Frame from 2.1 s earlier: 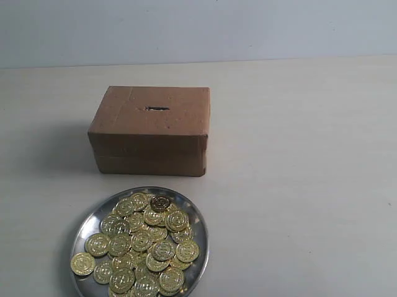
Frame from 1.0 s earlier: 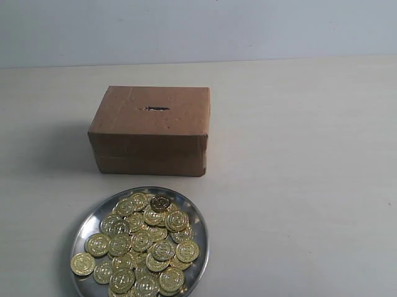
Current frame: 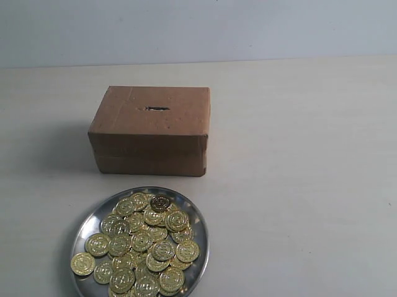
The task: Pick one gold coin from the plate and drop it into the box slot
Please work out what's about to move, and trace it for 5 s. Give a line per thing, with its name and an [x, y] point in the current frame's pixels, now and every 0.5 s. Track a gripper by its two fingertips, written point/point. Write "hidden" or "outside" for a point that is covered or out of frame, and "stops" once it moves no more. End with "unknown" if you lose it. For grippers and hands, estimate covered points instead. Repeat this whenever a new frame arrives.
robot's right gripper: outside outside [364, 89]/[364, 89] [250, 177]/[250, 177] [190, 204]/[191, 204] [158, 241]/[158, 241] [151, 259]/[162, 229] [162, 262]/[171, 226] [161, 263]/[164, 225] [161, 274]/[158, 237] [163, 274]/[160, 237]

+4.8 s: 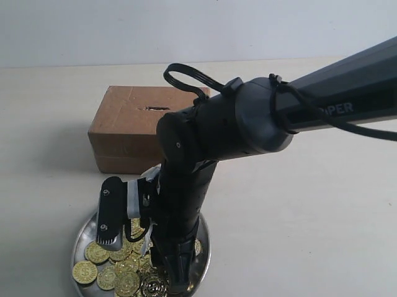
robot's right gripper: [164, 274]/[160, 238] [163, 273]/[160, 237] [162, 274]/[161, 237] [161, 272]/[162, 239] [162, 269]/[162, 241] [160, 270]/[161, 238] [160, 265]/[160, 240] [161, 264]/[161, 239] [158, 264]/[159, 235] stops

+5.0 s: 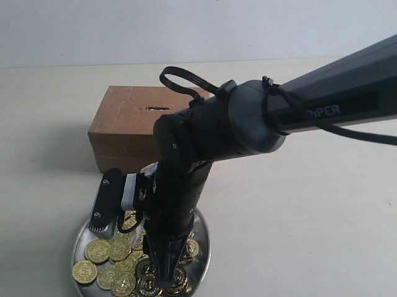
robot's left gripper: outside outside outside outside outside outside outside [30, 194]/[46, 169] [96, 211]/[105, 186] [124, 211]/[131, 189] [128, 207]/[135, 185]
robot's right gripper: [156, 264]/[158, 239] [155, 261]/[157, 235] [157, 261]/[158, 235] [146, 247]/[149, 219] [147, 252]/[150, 224] [152, 260]/[155, 231] [152, 260]/[155, 231] [150, 257]/[153, 228] [131, 220]/[136, 189] stops

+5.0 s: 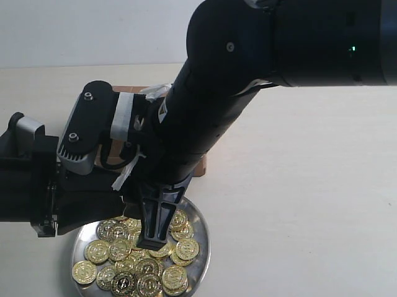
gold coin: hidden hidden hidden hidden hidden [134, 126] [146, 82] [153, 96] [156, 100] [158, 104] [159, 106]
robot's left gripper: [128, 207]/[135, 185] [140, 210]/[148, 189] [144, 203]/[148, 193] [145, 199]/[146, 198] [146, 195]/[147, 194] [138, 128]/[139, 127] [147, 86]/[147, 87] [153, 99]/[153, 100] [156, 104]/[156, 105] [158, 108]/[158, 109] [159, 109]/[158, 111]
robot's right gripper: [130, 217]/[135, 187] [130, 218]/[135, 187] [130, 216]/[135, 186] [131, 215]/[135, 185] [159, 221]/[168, 175] [220, 193]/[237, 158] [250, 159]/[263, 137] [251, 166]/[265, 143] stops

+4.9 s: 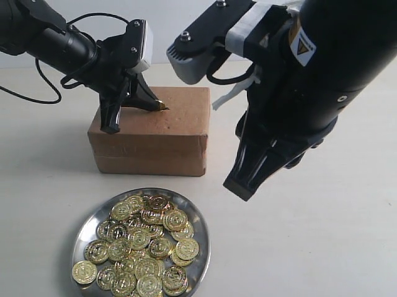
robot's left gripper: [158, 109]/[158, 110] [159, 98]/[158, 112] [151, 49]/[151, 49] [120, 90]/[121, 90] [103, 119]/[103, 119] [58, 77]/[59, 78] outside outside outside outside outside
robot's right gripper: [249, 166]/[263, 144] [249, 166]/[263, 144] [246, 106]/[248, 103] [286, 146]/[286, 146] [293, 148]/[293, 147] outside outside outside outside outside outside

